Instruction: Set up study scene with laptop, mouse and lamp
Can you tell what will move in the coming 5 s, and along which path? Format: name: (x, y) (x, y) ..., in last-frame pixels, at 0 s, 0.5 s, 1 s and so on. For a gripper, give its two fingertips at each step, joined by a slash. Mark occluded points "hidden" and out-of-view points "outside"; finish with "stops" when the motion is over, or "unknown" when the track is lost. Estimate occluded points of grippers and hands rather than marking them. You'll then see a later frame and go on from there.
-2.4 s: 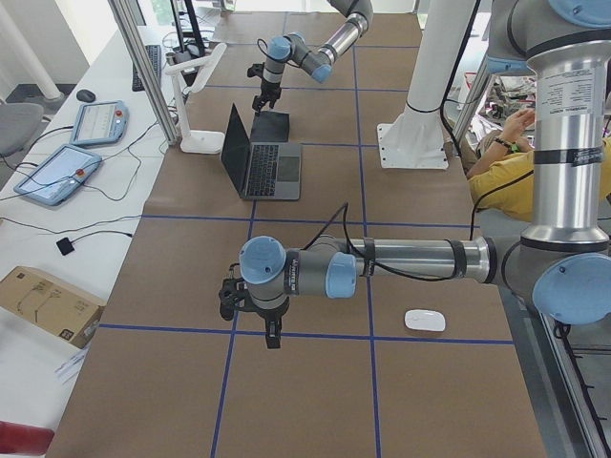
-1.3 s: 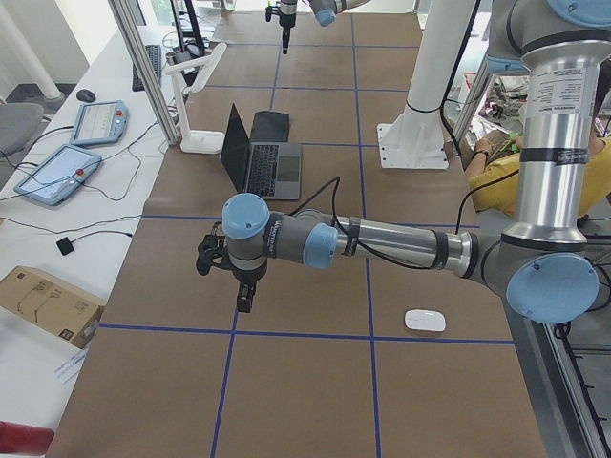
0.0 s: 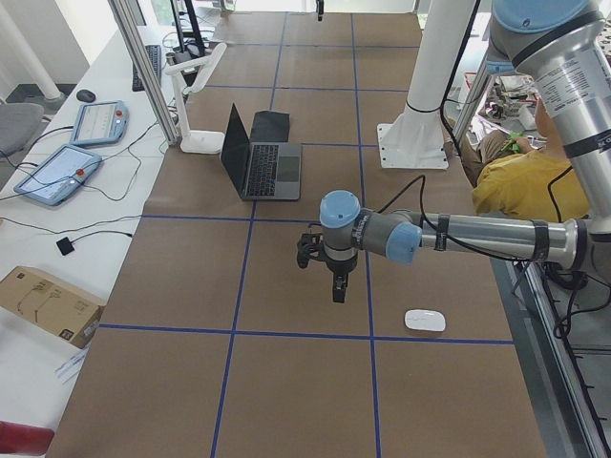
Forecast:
robot's left gripper: (338, 299)/(342, 270) (380, 321)/(379, 291) (396, 320)/(393, 291) (408, 325)/(408, 296) (415, 335)/(415, 305) (419, 331)/(417, 301) (425, 322)/(422, 294) (433, 332)/(431, 304) (432, 334)/(431, 306) stops

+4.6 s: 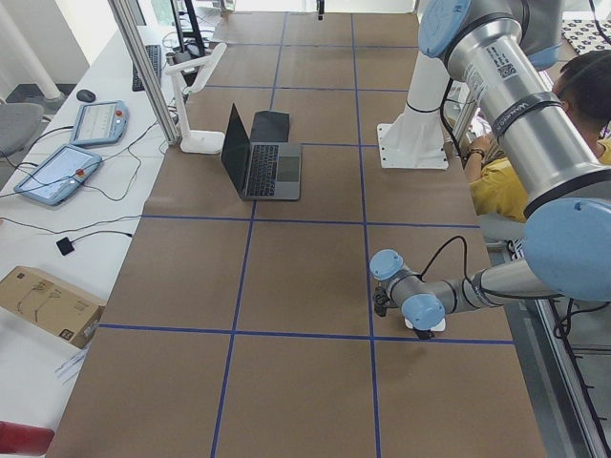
white computer mouse: (425, 321) (425, 321) (425, 321) (425, 321) hidden hidden hidden hidden (354, 186) (327, 149) (304, 129)
robot's left gripper: (430, 336)/(429, 308) (430, 335)/(430, 309) (431, 333)/(431, 313) (431, 329)/(431, 310) (426, 307)/(425, 289) (418, 275)/(417, 257) (411, 254)/(410, 237) (385, 227)/(384, 211) (359, 193)/(357, 179) (333, 156)/(331, 144) (310, 136)/(308, 125)

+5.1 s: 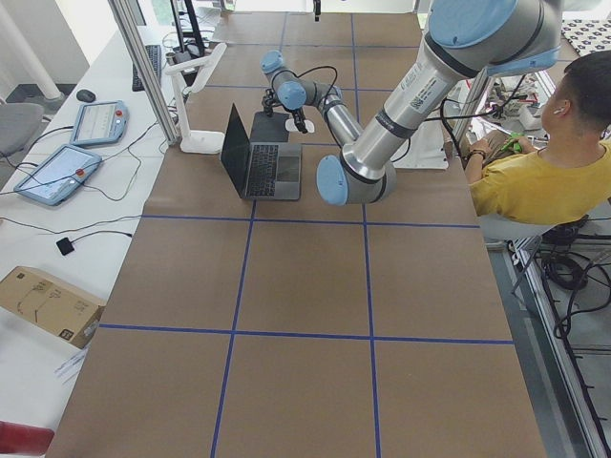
white computer mouse: (300, 125) (287, 123) (274, 120) (264, 120) (263, 127) (262, 134) stops
robot's left gripper: (305, 133)/(304, 122) (288, 124)/(286, 113) (275, 123)/(274, 113) (269, 126)/(268, 117) (269, 129)/(268, 120) (269, 130)/(268, 118) (270, 123)/(269, 109) (271, 123)/(272, 106) (262, 153)/(269, 134) (237, 207)/(252, 186) (242, 284)/(257, 257)
robot's right gripper: (317, 23)/(315, 14) (317, 23)/(315, 14) (317, 23)/(316, 14) (317, 23)/(316, 14) (317, 23)/(316, 14) (317, 23)/(316, 14) (316, 23)/(315, 14) (314, 23)/(312, 14) (309, 23)/(308, 15) (297, 24)/(295, 15) (284, 26)/(282, 17)

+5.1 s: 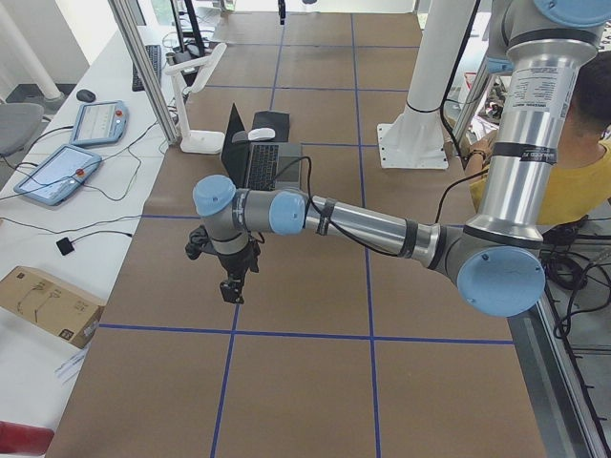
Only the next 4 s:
robot's left gripper: (241, 301)/(255, 272) (245, 332)/(256, 298) (239, 326)/(249, 292) (236, 324)/(247, 289) stops
robot's right gripper: (282, 26)/(281, 17) (279, 26)/(277, 17) (279, 21)/(278, 13) (285, 9)/(286, 2) (293, 9)/(295, 0) (295, 10)/(296, 2) (294, 10)/(295, 1) (294, 11)/(294, 2) (293, 14)/(293, 6)

